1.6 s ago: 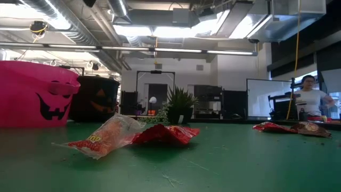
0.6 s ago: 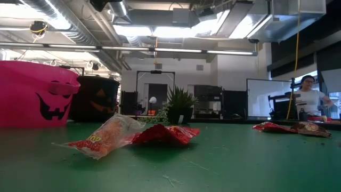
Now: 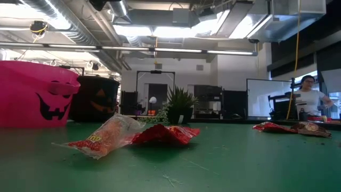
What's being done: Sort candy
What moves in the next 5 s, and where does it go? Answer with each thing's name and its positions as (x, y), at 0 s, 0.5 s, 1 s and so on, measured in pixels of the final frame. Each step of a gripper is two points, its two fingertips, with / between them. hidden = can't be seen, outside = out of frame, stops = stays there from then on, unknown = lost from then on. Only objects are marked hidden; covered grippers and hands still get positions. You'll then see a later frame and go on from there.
small brown and white candy: hidden hidden (199, 2) hidden hidden hidden (65, 41) hidden hidden hidden hidden
robot's left gripper: outside outside outside outside outside outside (68, 41)/(68, 40) (55, 47)/(52, 44) (78, 36)/(74, 27) (104, 9)/outside (105, 13)/(100, 2)
robot's right gripper: outside (329, 63)/(327, 64) (190, 1)/(190, 3) outside outside outside outside/(173, 5) (204, 11)/(202, 34) outside/(336, 66) outside outside

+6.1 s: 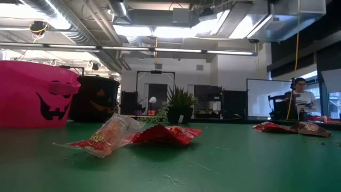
red candy packet: (274, 127) (274, 127) (274, 127) (274, 127) (274, 127) (274, 127) (274, 127) (269, 128) (260, 117) (244, 90) (205, 20)
small brown and white candy: hidden hidden hidden (133, 4) (52, 49) hidden hidden hidden hidden hidden hidden
robot's left gripper: outside outside outside outside (57, 47)/(56, 46) (61, 53)/(57, 49) outside outside outside outside outside
robot's right gripper: outside outside outside outside outside (238, 29)/(239, 36) (278, 100)/(280, 94) (272, 137)/(277, 133) (271, 134)/(273, 133) (244, 94)/(245, 94) (205, 21)/(205, 22)

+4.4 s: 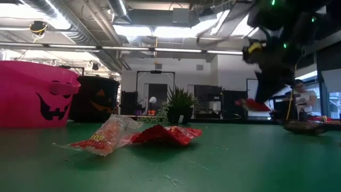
red candy packet: (253, 105) (206, 28) (202, 5) (197, 4) hidden hidden hidden hidden hidden hidden hidden
robot's right gripper: (255, 107)/(255, 107) (207, 34)/(207, 34) (201, 1)/(201, 2) outside outside outside outside outside outside outside (174, 28)/(171, 41)

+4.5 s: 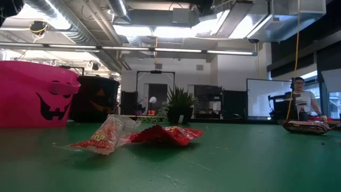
red candy packet with serrated edge: (163, 135) (163, 135) (163, 135) (160, 127) (146, 69) (131, 2) (131, 2) (130, 3) (109, 3) (79, 3) hidden
robot's left gripper: outside outside outside outside outside outside outside (124, 2)/outside (117, 1)/(117, 1) outside outside
robot's right gripper: outside (174, 28)/(171, 41) (168, 111)/(166, 114) (174, 151)/(174, 143) (161, 74)/(163, 75) (133, 12)/(136, 17) (132, 11)/(135, 15) (130, 5)/(133, 10) (131, 4)/(136, 11) (142, 1)/(153, 21) (143, 4)/(154, 22)

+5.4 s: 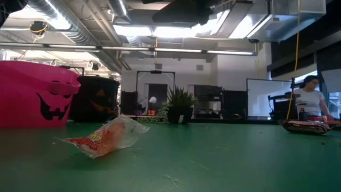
clear gummy candy packet: (109, 136) (109, 136) (109, 136) (109, 136) (108, 136) (108, 117) (109, 67) (96, 15) (92, 4) (93, 6) (94, 9)
robot's left gripper: outside outside outside outside outside outside outside outside outside outside (96, 12)/(93, 19)
robot's right gripper: (143, 3)/(153, 21) (147, 9)/(156, 28) (157, 30)/(155, 44) (141, 49)/(137, 60) (115, 124)/(111, 113) (124, 145)/(121, 141) (116, 87)/(116, 87) (102, 19)/(102, 19) (98, 16)/(98, 16) (95, 12)/(95, 12) (94, 14)/(94, 14)

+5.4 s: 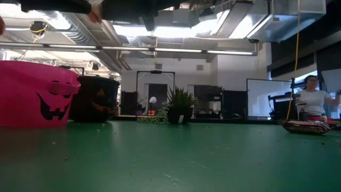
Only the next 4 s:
clear gummy candy packet: (95, 12) (74, 22) (54, 32) (42, 58) hidden hidden hidden hidden hidden
robot's left gripper: (88, 8)/(88, 8) outside (62, 12)/(62, 12) (46, 29)/(43, 27) (64, 12)/(61, 6) outside outside outside outside
robot's right gripper: (95, 15)/(95, 15) outside/(120, 9) (137, 15)/(144, 24) (161, 35)/(164, 41) (259, 42)/(254, 50) (299, 87)/(295, 84) (296, 120)/(300, 118) (290, 130)/(297, 130) (292, 136)/(295, 135)

